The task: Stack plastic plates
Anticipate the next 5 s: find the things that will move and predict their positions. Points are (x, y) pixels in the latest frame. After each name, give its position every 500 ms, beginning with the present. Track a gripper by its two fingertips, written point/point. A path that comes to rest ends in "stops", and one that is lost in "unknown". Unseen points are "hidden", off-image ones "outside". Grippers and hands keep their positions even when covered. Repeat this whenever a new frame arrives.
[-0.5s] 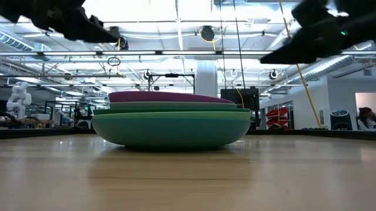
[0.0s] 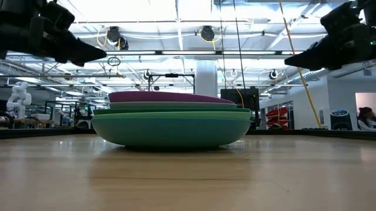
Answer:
robot's left gripper: (106, 53)/(104, 51) (103, 55)/(100, 53) (102, 77)/(100, 75) (99, 88)/(98, 84) stops
robot's right gripper: (285, 61)/(284, 61) (300, 60)/(299, 61) (302, 62)/(300, 63) stops

